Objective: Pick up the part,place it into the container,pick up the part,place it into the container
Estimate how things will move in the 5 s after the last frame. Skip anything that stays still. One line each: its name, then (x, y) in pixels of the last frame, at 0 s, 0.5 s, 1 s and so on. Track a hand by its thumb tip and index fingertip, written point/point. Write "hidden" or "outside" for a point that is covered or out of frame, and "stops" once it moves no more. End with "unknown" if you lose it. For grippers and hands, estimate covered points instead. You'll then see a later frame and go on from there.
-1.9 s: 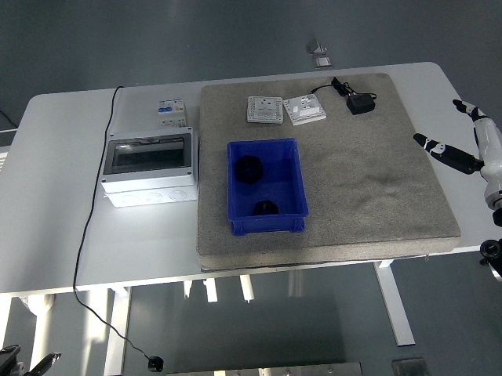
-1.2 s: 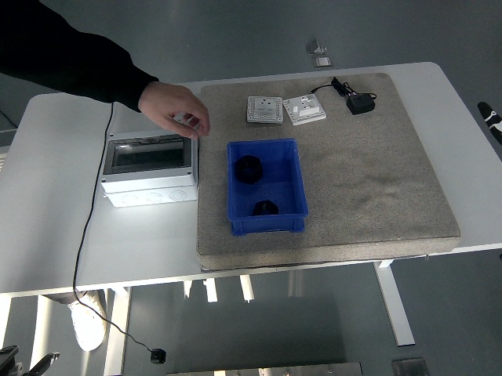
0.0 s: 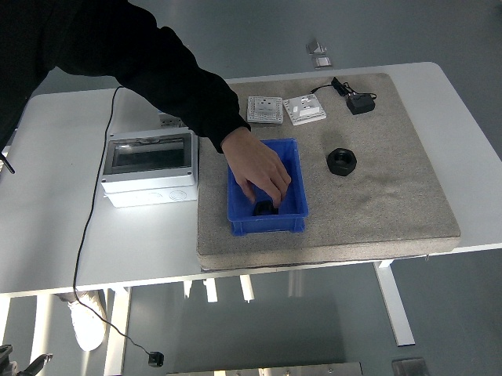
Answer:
large black hex nut: (341, 161) hidden (341, 161) (341, 161) (341, 161) (341, 161) (341, 161) (340, 153) (320, 129) (255, 158) (264, 168)
small black hex nut: (266, 211) (364, 201) stops
human hand: (253, 201)/(275, 207) (351, 207)/(378, 197) (17, 240)/(31, 247) outside outside outside outside outside outside outside outside
white and black robot hand: outside (467, 103)/(499, 92) (442, 113)/(473, 95) (387, 146)/(404, 113) (347, 162)/(355, 122) (334, 172)/(345, 134) (335, 175)/(344, 145) (336, 166)/(340, 139) (318, 146)/(319, 113) (259, 175)/(250, 141) (266, 183)/(258, 154)

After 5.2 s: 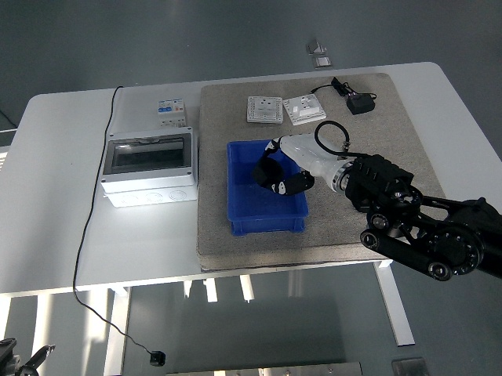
large black hex nut: (267, 172) (269, 169) (271, 169) (268, 180) (246, 207) stops
small black hex nut: (365, 201) (365, 201) (365, 201) (365, 201) (365, 201) (365, 201) (364, 201) (363, 201) (333, 187) (261, 175) (243, 197)
white and black robot hand: (268, 186)/(261, 160) (271, 183)/(266, 155) (272, 183)/(268, 154) (277, 184)/(273, 152) (300, 176)/(301, 128) (359, 191)/(365, 150) (364, 209)/(369, 177) (358, 212)/(363, 189) (330, 199)/(331, 175) (261, 189)/(256, 162) (243, 209)/(236, 178)

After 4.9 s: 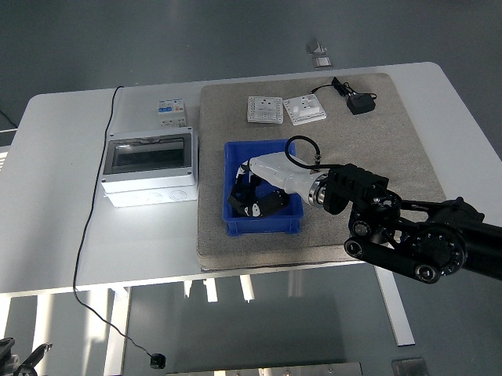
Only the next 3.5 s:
white and black robot hand: (242, 210)/(237, 183) (246, 207)/(232, 158) (289, 170)/(289, 134) (362, 149)/(375, 130) (390, 149)/(398, 146) (400, 138)/(404, 144) (404, 133)/(410, 146) (424, 127)/(427, 143)

